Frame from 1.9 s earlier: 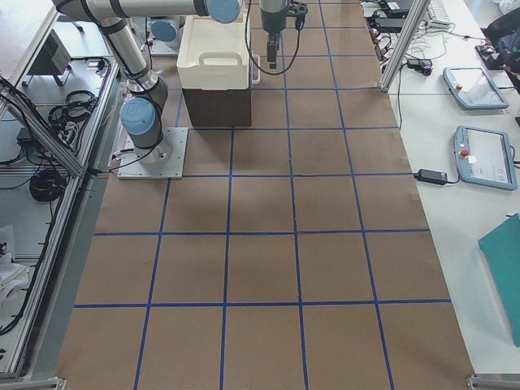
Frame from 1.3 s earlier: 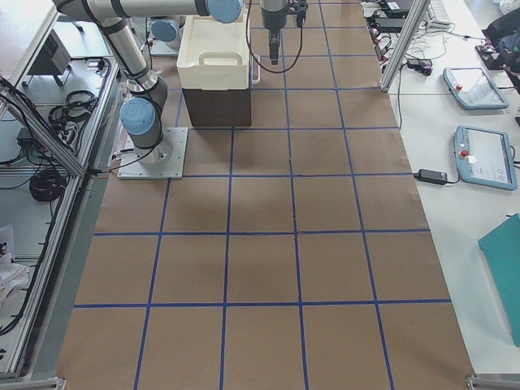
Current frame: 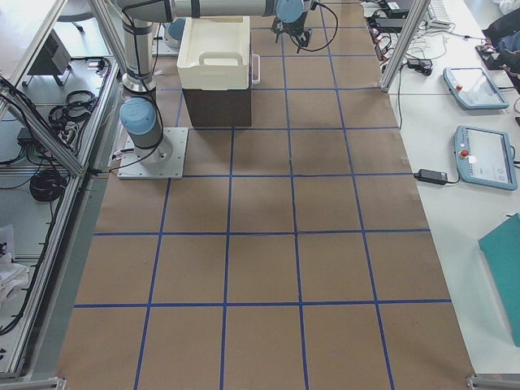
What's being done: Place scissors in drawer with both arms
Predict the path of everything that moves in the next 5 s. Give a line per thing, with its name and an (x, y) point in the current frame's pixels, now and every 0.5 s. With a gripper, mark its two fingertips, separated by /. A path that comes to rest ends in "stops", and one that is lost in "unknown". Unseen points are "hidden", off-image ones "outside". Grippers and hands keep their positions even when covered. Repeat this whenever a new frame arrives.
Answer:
robot's left gripper: outside outside outside/(297, 5) (310, 11)/(297, 15) (302, 15)/(289, 15) (301, 16)/(288, 16) (302, 16)/(290, 16) (307, 17)/(294, 16) (306, 18)/(293, 17) (303, 19)/(292, 19) (300, 20)/(294, 20)
robot's right gripper: (277, 44)/(297, 53) (263, 52)/(283, 61) (263, 61)/(281, 67) (260, 66)/(275, 72) (258, 69)/(273, 74) (256, 67)/(271, 73) (252, 71)/(267, 77) (253, 73)/(268, 79) (257, 74)/(270, 79) (262, 68)/(276, 73) (258, 65)/(274, 72)

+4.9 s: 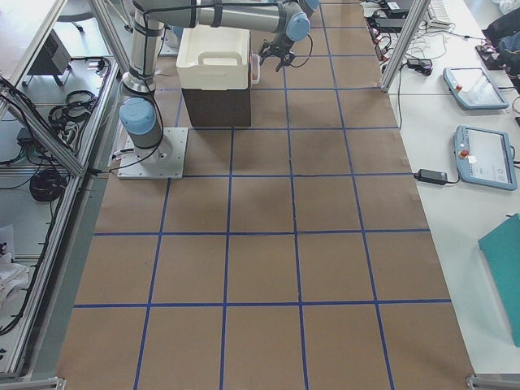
wooden drawer with white handle: (230, 74) (230, 74) (230, 74) (230, 74) (230, 74) (231, 74) (233, 74) (237, 74) (243, 73) (250, 73) (257, 73)
robot's left gripper: (300, 20)/(294, 20) (300, 20)/(294, 20) (301, 20)/(295, 20) (301, 20)/(295, 19) (300, 16)/(294, 16) (296, 3)/(289, 2) outside outside outside stops
robot's right gripper: (260, 66)/(275, 72) (258, 67)/(273, 74) (257, 67)/(271, 76) (257, 68)/(271, 76) (255, 69)/(268, 77) (255, 72)/(266, 79) (256, 75)/(263, 80) (259, 75)/(264, 78) (265, 73)/(271, 76) (272, 73)/(279, 77) (279, 73)/(286, 75)

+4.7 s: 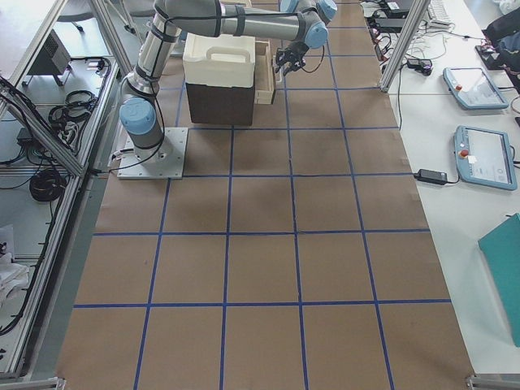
wooden drawer with white handle: (253, 72) (260, 73) (267, 74) (270, 74) (273, 75) stops
orange-handled scissors: hidden hidden hidden hidden hidden hidden hidden hidden (277, 37) (276, 43) (274, 53)
robot's left gripper: outside outside outside outside outside outside outside (283, 12)/(275, 12) (280, 33)/(272, 32) (278, 53)/(270, 53) (278, 62)/(269, 62)
robot's right gripper: (276, 73)/(283, 76) (282, 73)/(289, 75) (290, 75)/(297, 77) (297, 75)/(304, 77) (300, 72)/(310, 74) (304, 54)/(325, 57) (294, 51)/(314, 61) (276, 44)/(283, 61) (269, 41)/(270, 58) stops

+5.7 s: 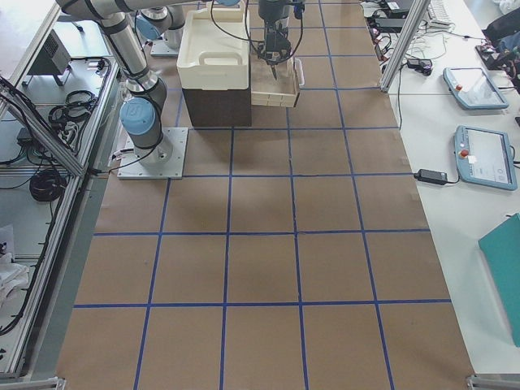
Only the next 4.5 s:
robot's left gripper: (277, 67)/(269, 67) (277, 67)/(268, 67) (282, 60)/(265, 60) (286, 29)/(268, 30) outside outside outside outside stops

